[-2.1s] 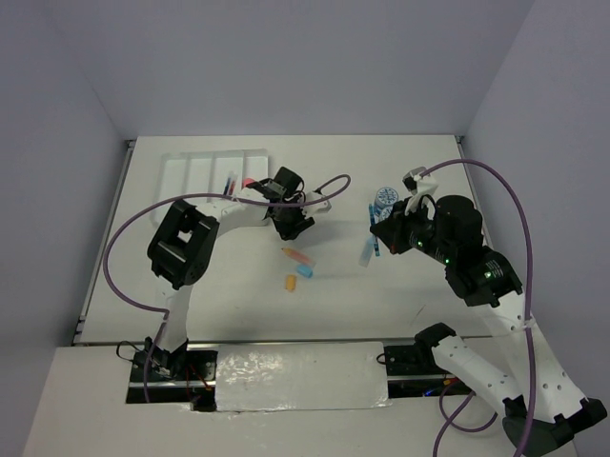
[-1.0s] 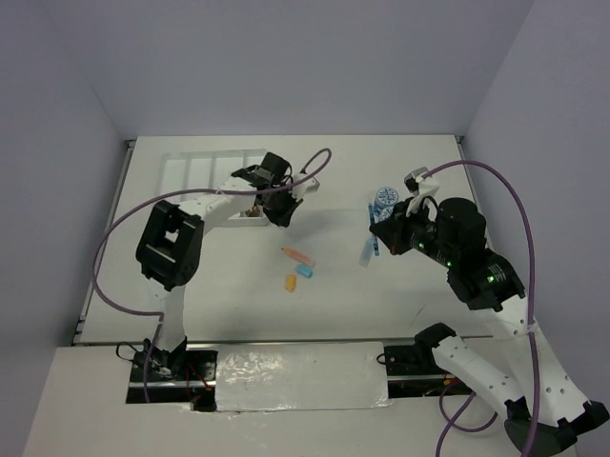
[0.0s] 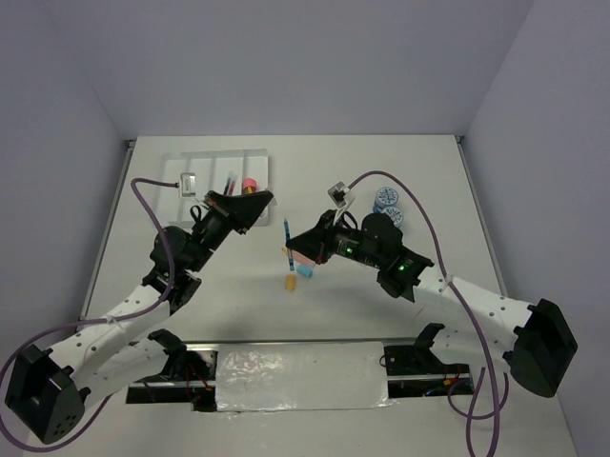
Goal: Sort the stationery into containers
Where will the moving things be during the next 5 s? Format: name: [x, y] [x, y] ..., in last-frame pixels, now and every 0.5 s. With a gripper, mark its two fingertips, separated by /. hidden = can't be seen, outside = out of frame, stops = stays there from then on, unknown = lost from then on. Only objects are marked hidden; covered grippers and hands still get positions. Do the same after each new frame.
blue pen: [289, 245] [286, 243] [284, 241] [286, 240] [287, 239] [286, 236] [284, 233] [286, 239] [289, 247] [316, 238] [345, 228]
clear pen cap: [273, 199] [275, 200] [277, 201] [279, 202] [279, 202] [278, 201] [275, 199] [273, 192] [272, 186] [280, 191] [289, 196]
robot's left gripper: [269, 193]/[269, 193] [271, 194]/[271, 194] [274, 197]/[275, 197] [276, 199]/[277, 199] [277, 198]/[277, 198] [276, 196]/[276, 197] [273, 194]/[273, 194] [273, 194]/[273, 194] [268, 181]/[268, 181] [285, 241]/[285, 241] [289, 209]/[289, 209]
robot's right gripper: [288, 241]/[288, 241] [282, 236]/[282, 236] [283, 238]/[283, 238] [285, 238]/[285, 238] [286, 235]/[286, 235] [284, 232]/[284, 232] [283, 229]/[283, 229] [284, 229]/[284, 229] [289, 244]/[289, 244] [323, 232]/[323, 232] [345, 225]/[345, 225]

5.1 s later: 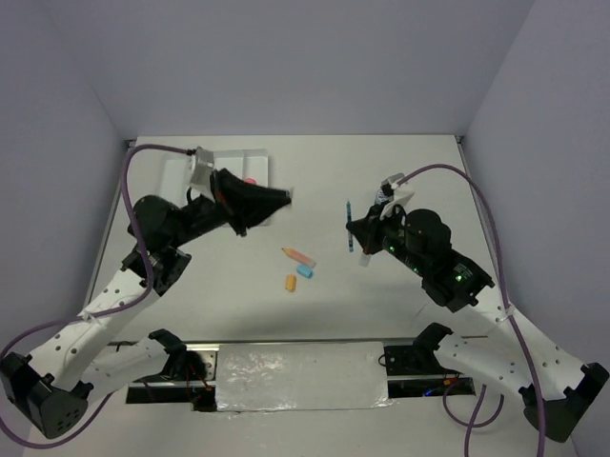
blue pen: [349, 227] [363, 222] [362, 224] [360, 226] [359, 227] stops
robot's left gripper: [288, 195]/[288, 196] [254, 248]/[255, 248] [262, 257]/[264, 258] [242, 252]/[272, 258] [244, 279]/[264, 253] [255, 271]/[269, 244] [253, 275]/[268, 252] [254, 275]/[266, 258] [255, 265]/[267, 256] [264, 244]/[280, 246] [256, 245]/[277, 250]
robot's right gripper: [350, 222]/[350, 222] [364, 218]/[364, 218] [361, 221]/[361, 221] [360, 222]/[360, 222] [358, 223]/[358, 223] [357, 224]/[357, 224] stops

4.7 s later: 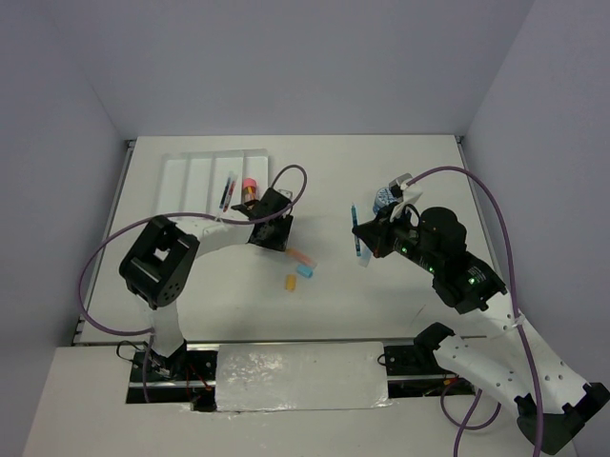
blue pen: [356, 230] [354, 230] [354, 230] [354, 230] [354, 230] [343, 237] [318, 254] [296, 269] [279, 264] [277, 261] [279, 258]
robot's left gripper: [262, 243]/[281, 248] [249, 247]/[274, 253] [251, 244]/[280, 234] [260, 259]/[277, 245] [257, 256]/[271, 242] [263, 250]/[270, 243] [255, 256]/[257, 254] [260, 229]/[262, 228] [268, 216]/[270, 216] [270, 217]/[272, 217] [269, 213]/[271, 213]
robot's right gripper: [355, 226]/[355, 226] [353, 227]/[353, 227] [353, 227]/[353, 227] [353, 226]/[353, 226] [353, 227]/[353, 227] [352, 227]/[352, 227] [339, 234]/[339, 234] [289, 264]/[289, 264] [276, 263]/[276, 263] [275, 256]/[275, 256] [279, 255]/[279, 255]

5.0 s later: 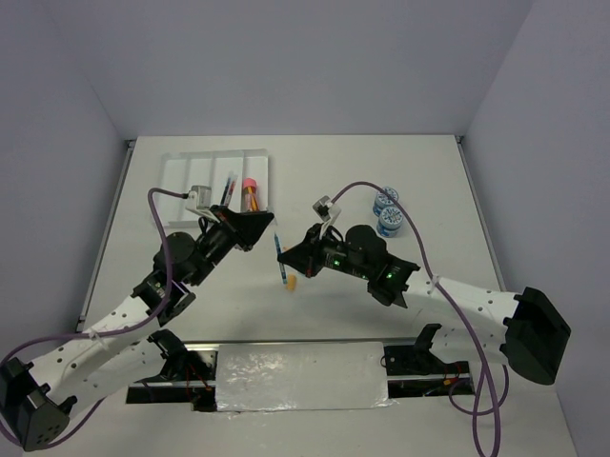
blue pen: [279, 258] [280, 253] [281, 253] [283, 248] [280, 239] [277, 235] [277, 234] [280, 236] [283, 241] [285, 249] [285, 247]
clear pen cap: [274, 217] [275, 219] [275, 220] [277, 221] [275, 212] [269, 211] [271, 212] [273, 213] [277, 219] [282, 227] [281, 227]
robot's left gripper: [269, 213]/[271, 213] [270, 214]/[272, 214] [271, 216]/[273, 216] [275, 218]/[277, 218] [272, 211]/[274, 211] [267, 207]/[269, 208] [266, 208]/[271, 211] [277, 219]/[283, 226] [283, 229]/[283, 230] [290, 241]/[290, 243] [287, 226]/[293, 243]
robot's right gripper: [279, 255]/[279, 255] [280, 251]/[280, 251] [280, 250]/[280, 250] [282, 243]/[282, 243] [280, 234]/[280, 234] [274, 233]/[274, 233] [275, 232]/[275, 232] [278, 235]/[278, 235] [278, 239]/[279, 238] [274, 263]/[274, 248] [273, 254]/[273, 251]

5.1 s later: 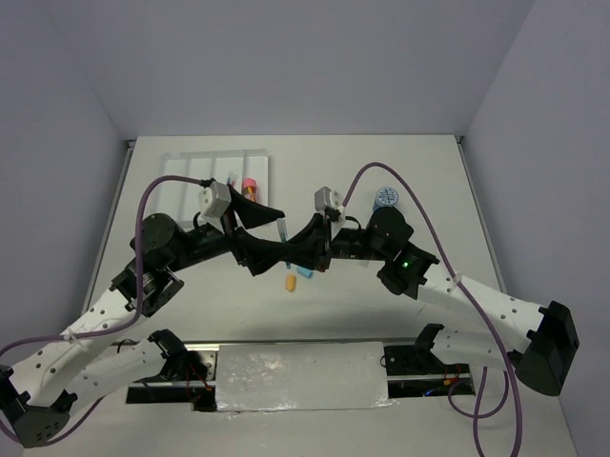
blue pen: [285, 246] [283, 248] [284, 248] [279, 241] [281, 237] [273, 231] [287, 242] [309, 238] [337, 229] [400, 225] [475, 236]
clear pen cap: [281, 227] [278, 228] hidden hidden hidden hidden hidden hidden [388, 333] stops
orange cap: [291, 283] [291, 283] [291, 283] [291, 283] [291, 283] [291, 283] [291, 283] [280, 288] [265, 294] [265, 294] hidden
robot's left gripper: [283, 214]/[296, 245] [283, 206]/[297, 230] [287, 215]/[292, 223] [285, 210]/[287, 215] [285, 203]/[288, 208] [273, 190]/[276, 194] [278, 192]/[297, 204] [277, 186]/[298, 203] [224, 192]/[255, 187] [285, 239]/[311, 246] [366, 302]/[377, 309]
robot's right gripper: [273, 253]/[274, 250] [272, 257]/[273, 253] [273, 257]/[273, 254] [267, 246]/[267, 243] [270, 241]/[271, 238] [258, 230]/[258, 227] [277, 251]/[278, 247] [280, 246]/[281, 243] [327, 231]/[330, 229] [390, 214]/[394, 214] [468, 227]/[471, 228]

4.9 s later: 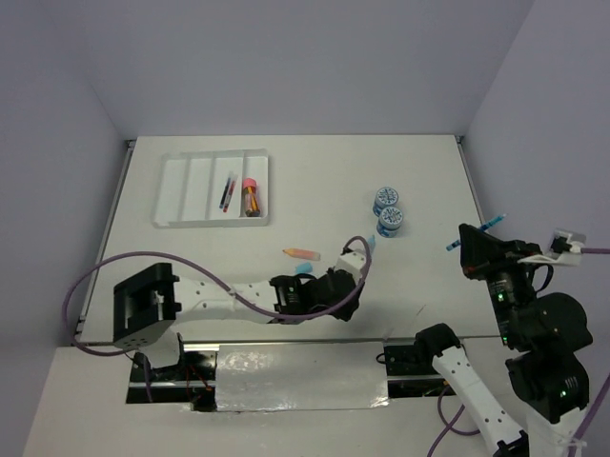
blue pen: [476, 232] [475, 245] [469, 250] [464, 251] [462, 251] [433, 242] [413, 238] [415, 236] [418, 228] [409, 228] [400, 228]
robot's left gripper: [348, 297]/[358, 304] [389, 312]/[401, 319] [374, 315]/[396, 328] [379, 325]/[393, 334] [379, 324]/[382, 326] [327, 298]/[330, 300] [311, 297]/[316, 304] [303, 274]/[321, 292] [283, 283]/[313, 269] [295, 296]/[319, 274] [291, 297]/[315, 285]
robot's right gripper: [462, 219]/[465, 220] [464, 236]/[468, 237] [454, 239]/[457, 239] [451, 239]/[455, 239] [449, 240]/[453, 240] [425, 231]/[429, 230] [398, 232]/[401, 232] [401, 232]/[404, 231] [405, 220]/[408, 220] [394, 222]/[398, 221] [387, 224]/[390, 224]

